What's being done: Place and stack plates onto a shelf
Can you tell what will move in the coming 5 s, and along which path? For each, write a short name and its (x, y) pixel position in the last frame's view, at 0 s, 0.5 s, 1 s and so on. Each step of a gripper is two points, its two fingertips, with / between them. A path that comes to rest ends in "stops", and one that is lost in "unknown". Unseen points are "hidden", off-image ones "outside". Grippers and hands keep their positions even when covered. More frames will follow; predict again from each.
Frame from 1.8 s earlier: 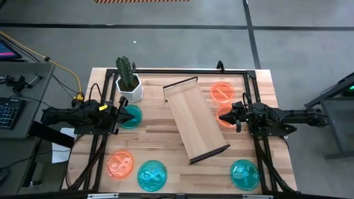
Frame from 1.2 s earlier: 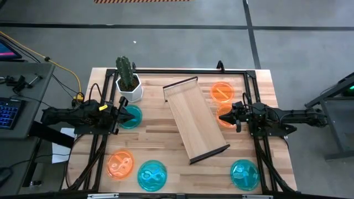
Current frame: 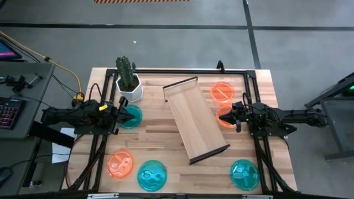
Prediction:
orange plastic plate: (222, 92) (222, 92) (222, 92) (222, 92) (222, 92) (222, 92) (222, 92) (222, 92) (223, 87) (224, 78) (215, 82)
robot's right gripper: (219, 118)/(219, 118) (219, 118)/(219, 118) (219, 118)/(219, 118) (221, 107)/(221, 107) (225, 87)/(225, 87) (230, 97)/(235, 99) (230, 90)/(236, 93) (228, 91)/(234, 93) (231, 93)/(232, 93) (234, 82)/(234, 82) (233, 66)/(233, 66)

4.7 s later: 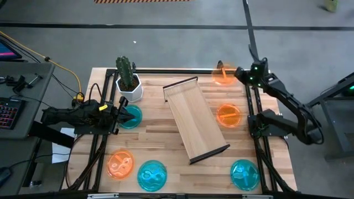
orange plastic plate: (224, 75) (210, 87) (196, 97) (187, 98) (185, 98) (187, 99) stops
robot's left gripper: (135, 117)/(135, 117) (135, 117)/(135, 117) (135, 117)/(135, 117) (135, 117)/(135, 117) (135, 117)/(135, 117) (135, 117)/(135, 117) (135, 117)/(135, 117) (135, 117)/(135, 117) (135, 117)/(135, 117) (125, 99)/(125, 99) (151, 100)/(151, 100)
robot's right gripper: (236, 77)/(236, 77) (227, 68)/(227, 68) (204, 89)/(204, 89) (196, 90)/(196, 90) (196, 91)/(196, 91) (198, 93)/(198, 93) (200, 90)/(200, 90) (203, 73)/(203, 73) (221, 84)/(221, 84) (222, 80)/(222, 80) (222, 80)/(222, 80)

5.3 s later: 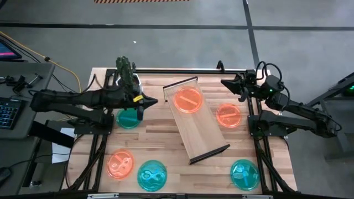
teal plastic plate: (129, 117) (129, 117) (129, 117) (129, 115) (128, 113) (143, 110) (167, 106) (200, 111) (207, 129) (205, 127) (204, 127)
robot's left gripper: (158, 101)/(158, 101) (147, 114)/(150, 119) (139, 117)/(144, 122) (137, 120)/(142, 124) (138, 120)/(138, 121) (141, 123)/(141, 123) (160, 111)/(160, 111) (196, 122)/(196, 122) (195, 137)/(195, 137) (196, 135)/(195, 137) (188, 124)/(187, 130)
robot's right gripper: (222, 81)/(222, 81) (219, 86)/(219, 86) (218, 88)/(218, 88) (218, 87)/(218, 87) (218, 87)/(218, 87) (218, 87)/(218, 87) (220, 82)/(220, 82) (222, 77)/(222, 77) stops

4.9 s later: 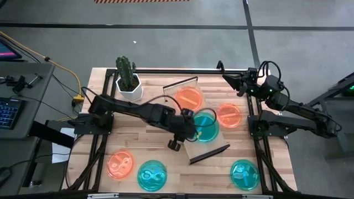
orange plastic plate: (228, 115) (228, 115) (228, 115) (228, 115) (228, 115) (228, 115) (228, 115) (228, 115) (226, 113) (221, 108) (222, 96)
robot's left gripper: (190, 129)/(189, 134) (185, 105)/(185, 105) (168, 99)/(168, 99) (159, 94)/(159, 94) (157, 92)/(157, 92) stops
robot's right gripper: (223, 76)/(223, 76) (219, 104)/(219, 104) (222, 120)/(222, 120) (218, 123)/(218, 123) (218, 121)/(218, 121) (232, 106)/(232, 106) (235, 108)/(236, 108) (234, 106)/(239, 106) (234, 110)/(239, 110) (230, 107)/(230, 107) (233, 96)/(233, 96)

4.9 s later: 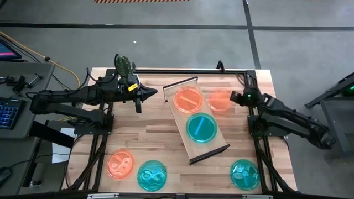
orange plastic plate: (221, 100) (225, 80) (213, 82) (204, 80) (202, 82) (202, 82) (201, 83) (201, 83) (201, 83) (198, 89) (193, 98)
robot's left gripper: (157, 91)/(157, 91) (157, 89)/(157, 89) (157, 83)/(157, 83) (156, 83)/(156, 83) (156, 83)/(156, 83) (156, 82)/(156, 82) (156, 82)/(156, 82) (154, 81)/(154, 81) stops
robot's right gripper: (232, 98)/(232, 98) (236, 82)/(236, 82) (226, 82)/(226, 82) (218, 77)/(218, 77) (215, 77)/(215, 77) (215, 78)/(215, 78) (214, 78)/(214, 78) (214, 78)/(214, 78) (214, 78)/(214, 78) (214, 79)/(214, 79) (207, 91)/(207, 91)

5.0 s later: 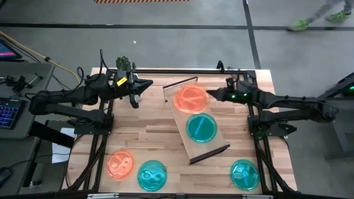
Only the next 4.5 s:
orange plastic plate: (193, 98) (188, 97) (187, 99) stops
teal plastic plate: (152, 176) (152, 176) (152, 176) (152, 176) (152, 176) (152, 176) (152, 176) (152, 176) (148, 171) (145, 169)
robot's left gripper: (153, 81)/(153, 81) (153, 81)/(153, 81) (152, 80)/(152, 80) (149, 78)/(149, 78) (148, 93)/(148, 93) (153, 131)/(153, 134) (150, 157)/(151, 164) (152, 160)/(152, 167) (147, 164)/(147, 164) (143, 147)/(143, 147)
robot's right gripper: (207, 91)/(207, 91) (200, 89)/(200, 89) (199, 91)/(199, 91) (197, 91)/(201, 90) (210, 87)/(213, 85) (216, 87)/(220, 85) (217, 89)/(221, 87) stops

